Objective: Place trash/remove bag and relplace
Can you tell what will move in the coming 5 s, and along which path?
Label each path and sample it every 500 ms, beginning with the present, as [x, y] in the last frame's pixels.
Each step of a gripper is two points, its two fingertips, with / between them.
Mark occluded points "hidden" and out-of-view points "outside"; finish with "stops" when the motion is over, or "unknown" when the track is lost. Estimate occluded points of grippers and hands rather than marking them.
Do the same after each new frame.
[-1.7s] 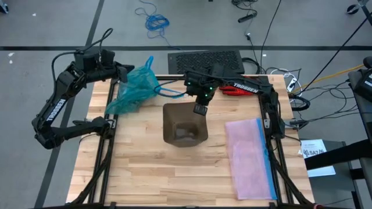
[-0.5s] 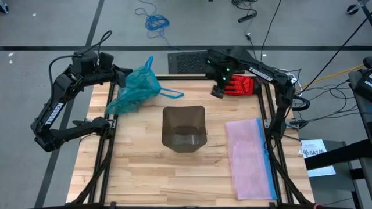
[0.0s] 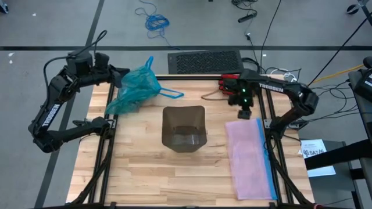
pink trash bag with blue drawstring: [250, 159] [250, 159] [250, 159] [246, 147] [241, 135] [237, 124] [211, 104] [194, 88] [192, 83] [198, 85] [199, 95]
robot's left gripper: [131, 71]/[131, 71] [133, 71]/[133, 71] [133, 72]/[133, 72] [133, 72]/[133, 72] [133, 72]/[133, 72] [133, 72]/[133, 72] [142, 67]/[142, 67] [153, 63]/[153, 68] [156, 60]/[154, 67] [152, 53]/[152, 60] [149, 47]/[148, 54]
robot's right gripper: [245, 119]/[246, 114] [251, 124]/[251, 118] [251, 126]/[252, 120] [252, 126]/[252, 126] [232, 110]/[232, 110] [218, 90]/[218, 90] [201, 77]/[201, 77] [193, 69]/[193, 69] [213, 50]/[213, 50] [226, 57]/[226, 57] [235, 60]/[235, 60]

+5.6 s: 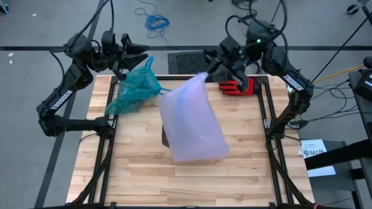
pink trash bag with blue drawstring: [192, 122] [195, 116] [193, 102] [190, 105] [187, 118] [185, 129] stops
robot's left gripper: [149, 48]/[148, 55] [151, 59]/[149, 66] [150, 97]/[150, 97] [165, 103]/[165, 103] [159, 90]/[159, 90] [168, 91]/[168, 91] [173, 107]/[173, 107] [174, 114]/[174, 114] [175, 118]/[175, 118] [175, 109]/[174, 111] [170, 94]/[170, 98]
robot's right gripper: [200, 79]/[200, 79] [201, 70]/[201, 70] [201, 54]/[201, 54] [201, 54]/[201, 54] [199, 88]/[199, 88] [199, 109]/[199, 109] [203, 116]/[203, 116] [205, 120]/[205, 120] [205, 116]/[205, 116] stops

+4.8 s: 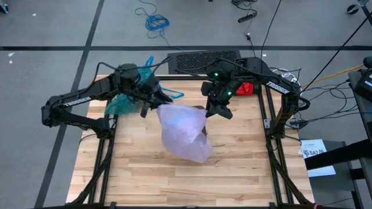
robot's left gripper: [172, 102]/[171, 106] [166, 90]/[165, 92] [165, 115]/[165, 116] [172, 112]/[172, 112] [159, 93]/[159, 93] [173, 107]/[173, 107] [182, 117]/[182, 117] [183, 119]/[183, 119] [185, 111]/[185, 111] [176, 101]/[176, 101] [161, 101]/[161, 101]
robot's right gripper: [205, 117]/[205, 117] [205, 117]/[205, 117] [205, 115]/[205, 115] [206, 112]/[206, 112] [209, 109]/[209, 109] [208, 108]/[208, 108] [209, 106]/[209, 106] [212, 97]/[213, 94] [218, 110]/[219, 104] [213, 127]/[215, 121] [188, 126]/[193, 122]

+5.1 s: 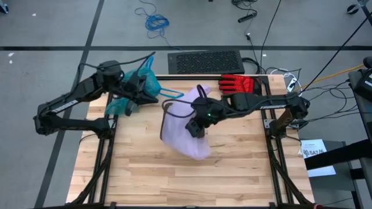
pink trash bag with blue drawstring: [185, 124] [185, 124] [185, 125] [185, 125] [185, 125] [184, 120] [184, 118] [185, 118] [185, 118] [185, 117] [184, 115]
robot's left gripper: [158, 101]/[158, 101] [155, 102]/[155, 102] [153, 108]/[153, 108] [161, 117]/[161, 117] [169, 120]/[169, 120] [176, 110]/[176, 110] [177, 108]/[177, 108] [176, 106]/[176, 106] stops
robot's right gripper: [186, 127]/[191, 123] [194, 123]/[199, 118] [189, 127]/[194, 123] [198, 117]/[203, 114] [199, 119]/[204, 115] [186, 117]/[189, 115] [213, 113]/[217, 111] [214, 108]/[217, 106] [208, 102]/[210, 102] [204, 94]/[207, 94] [204, 82]/[204, 82]

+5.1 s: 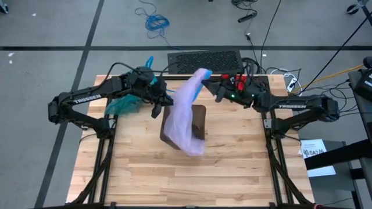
pink trash bag with blue drawstring: [184, 114] [185, 116] [185, 115] [185, 115] [185, 114] [184, 113] [189, 102] [189, 103] [188, 105] [180, 103] [180, 98]
robot's left gripper: [176, 104]/[176, 104] [174, 99]/[174, 99] [174, 99]/[174, 99] [173, 100]/[173, 100] [173, 99]/[173, 99] [170, 92]/[170, 92] [172, 98]/[172, 98] [181, 105]/[181, 105] [179, 100]/[179, 100] [166, 83]/[166, 83] [158, 92]/[158, 92]
robot's right gripper: [202, 81]/[202, 81] [220, 97]/[223, 97] [206, 101]/[211, 101] [197, 99]/[200, 99] [195, 95]/[197, 95] [196, 86]/[196, 86] [207, 68]/[207, 68] [204, 69]/[204, 69] [205, 68]/[205, 68] [201, 75]/[201, 75] [207, 69]/[207, 69]

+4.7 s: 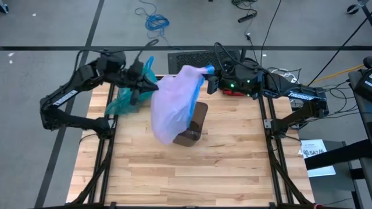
pink trash bag with blue drawstring: [176, 102] [184, 96] [187, 98] [191, 100] [193, 101] [193, 103] [188, 103] [187, 107] [187, 108] [188, 105] [189, 100]
robot's left gripper: [160, 89]/[160, 89] [158, 91]/[158, 91] [160, 101]/[160, 101] [182, 109]/[182, 109] [188, 112]/[188, 112] [190, 115]/[190, 115] [179, 96]/[179, 96] [174, 81]/[174, 81] [179, 84]/[179, 84] [172, 74]/[172, 74] [166, 100]/[166, 100]
robot's right gripper: [202, 73]/[202, 73] [214, 65]/[214, 65] [217, 66]/[217, 66] [219, 64]/[219, 64] [218, 66]/[218, 66] [215, 68]/[215, 68] [213, 71]/[213, 71] [210, 76]/[210, 76] [207, 80]/[207, 80] [208, 72]/[208, 72] [210, 60]/[210, 60]

